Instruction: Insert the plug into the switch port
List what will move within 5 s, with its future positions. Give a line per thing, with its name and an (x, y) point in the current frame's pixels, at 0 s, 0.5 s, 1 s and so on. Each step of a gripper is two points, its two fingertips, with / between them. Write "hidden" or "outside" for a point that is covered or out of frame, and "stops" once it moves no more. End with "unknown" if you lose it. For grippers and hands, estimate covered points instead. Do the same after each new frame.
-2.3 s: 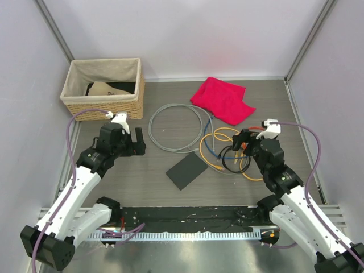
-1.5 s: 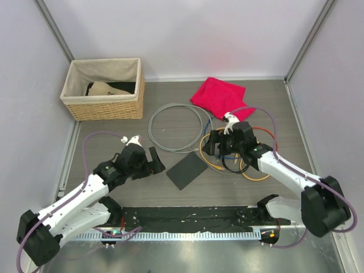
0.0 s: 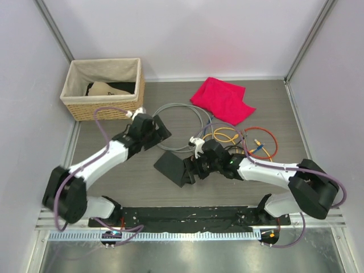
black network switch: (173, 169) (175, 169) (166, 165) (163, 164) (164, 164) (162, 164) (158, 161) stops
robot's left gripper: (156, 142)/(170, 133) (156, 177)/(172, 169) (157, 155)/(171, 145) (147, 144)/(165, 136) (153, 168)/(172, 173) (140, 170)/(160, 174) (137, 157)/(159, 157) (134, 146)/(156, 147) (132, 148)/(152, 148) stops
robot's right gripper: (182, 180)/(194, 172) (185, 171)/(198, 164) (173, 184)/(183, 177) (174, 170)/(186, 162) (204, 161)/(220, 156) (207, 162)/(222, 158) (209, 156)/(218, 154) (216, 149)/(223, 148) (215, 157)/(222, 157) (217, 170)/(223, 169) (216, 171)/(223, 170)

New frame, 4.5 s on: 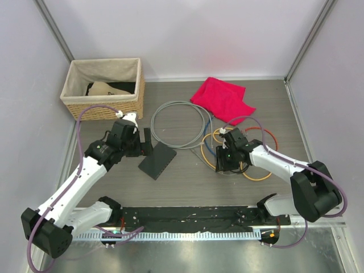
yellow ethernet cable: (215, 148) (215, 148) (221, 149) (248, 122) (269, 64) (227, 112) (200, 142) (200, 143) (207, 138) (213, 142) (202, 157)
yellow ethernet cable: (227, 135) (227, 135) (227, 135) (247, 130) (249, 121) stops
red ethernet cable: (260, 143) (260, 143) (260, 143) (264, 142) (268, 143) stops
coiled black cable: (235, 159) (235, 159) (235, 159) (237, 156) (238, 147) (238, 147) (239, 148) stops
robot's left gripper: (132, 149)/(152, 148) (132, 149)/(152, 148) (132, 150)/(153, 149) (132, 150)/(152, 148) (132, 150)/(152, 148) (139, 151)/(158, 148) (166, 159)/(182, 152) (183, 165)/(194, 158) (192, 163)/(193, 162) (191, 161)/(191, 161) (179, 167)/(179, 167)
robot's right gripper: (217, 171)/(223, 170) (216, 171)/(222, 170) (218, 168)/(221, 167) (258, 100)/(261, 100) (266, 66)/(270, 66) (226, 115)/(229, 115) (200, 158)/(202, 157) (193, 163)/(196, 162) (194, 165)/(196, 165) (191, 167)/(203, 161) (196, 163)/(205, 149)

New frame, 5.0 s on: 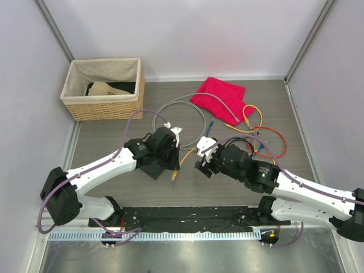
yellow ethernet cable: (201, 158) (197, 162) (199, 168) (203, 175) (205, 179) stops
robot's left gripper: (179, 167)/(179, 167) (176, 169)/(176, 170) (175, 168)/(176, 169) (154, 147)/(171, 149) (160, 148)/(173, 145) (169, 145)/(173, 144) (172, 146)/(173, 145) stops
robot's right gripper: (196, 163)/(205, 149) (189, 168)/(192, 152) (188, 163)/(188, 162) (193, 167)/(193, 167) (189, 170)/(190, 169) (188, 170)/(188, 170) (187, 171)/(188, 171) (183, 162)/(187, 156) (175, 156)/(178, 151) (173, 154)/(175, 151) (173, 156)/(175, 152)

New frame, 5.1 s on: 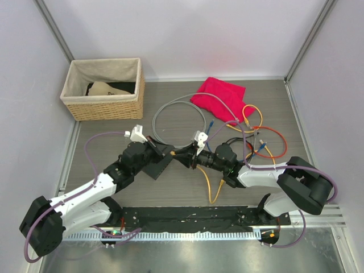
yellow ethernet cable: (204, 179) (203, 179) (203, 180) (203, 180) (204, 182) (203, 184) stops
robot's left gripper: (172, 146)/(172, 146) (171, 147)/(172, 147) (171, 146)/(172, 146) (173, 148)/(173, 147) (163, 147)/(171, 142) (151, 144)/(166, 139) (152, 150)/(166, 147) (153, 151)/(166, 147) (154, 151)/(167, 148) (156, 152)/(167, 150) (158, 154)/(169, 153)
robot's right gripper: (173, 156)/(175, 152) (174, 157)/(176, 153) (175, 158)/(178, 154) (175, 158)/(177, 155) (180, 161)/(180, 161) (184, 163)/(184, 162) (180, 162)/(181, 162) (181, 160)/(181, 160) stops

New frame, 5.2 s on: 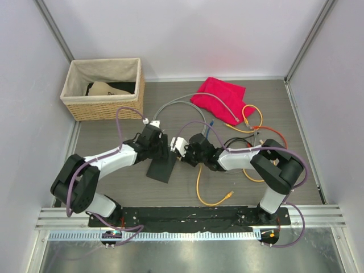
red ethernet cable: (268, 143) (268, 143) (268, 143) (268, 143) (268, 143) (268, 143) (268, 143) (268, 143) (267, 142) (265, 141) (260, 137)
robot's left gripper: (157, 154)/(169, 154) (155, 157)/(171, 155) (160, 152)/(172, 150) (161, 149)/(171, 147) (156, 146)/(170, 144) (146, 135)/(166, 131) (126, 129)/(148, 127) (129, 139)/(150, 140) (130, 140)/(151, 142) stops
robot's right gripper: (181, 159)/(182, 158) (182, 163)/(182, 162) (182, 163)/(183, 163) (181, 162)/(182, 161) (178, 160)/(179, 159) (183, 158)/(189, 150) (224, 125)/(235, 122) (231, 129)/(238, 128) (233, 130)/(233, 130) (252, 86)/(252, 86) (230, 94)/(230, 94)

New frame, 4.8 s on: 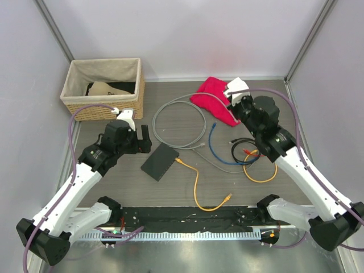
yellow ethernet cable: hidden (236, 89) (256, 69) (236, 141) (233, 149) (231, 150) (230, 150) (230, 150) (228, 151) (225, 152) (223, 153)
red ethernet cable: (263, 140) (251, 128) (257, 112) (261, 119) (250, 124) (247, 124) (246, 125) (245, 125) stops
coiled black cable: (245, 151) (241, 150) (239, 148) (240, 149) (241, 150) (241, 150) (241, 150) (241, 150) (241, 150) (238, 152) (235, 153)
robot's left gripper: (130, 142)/(151, 142) (131, 143)/(152, 143) (131, 143)/(151, 143) (131, 143)/(152, 143) (146, 145)/(163, 143) (176, 150)/(189, 147) (187, 146)/(195, 144) (192, 146)/(193, 146) (190, 148)/(190, 148) (193, 147)/(193, 147) (193, 144)/(194, 145)
robot's right gripper: (233, 95)/(233, 95) (223, 62)/(223, 62) (262, 26)/(262, 26) (222, 140)/(222, 140) (207, 152)/(207, 152) (196, 155)/(196, 155) (195, 154)/(195, 154) (195, 154)/(195, 154) (191, 159)/(198, 151) (194, 154)/(196, 147) (193, 153)/(193, 151)

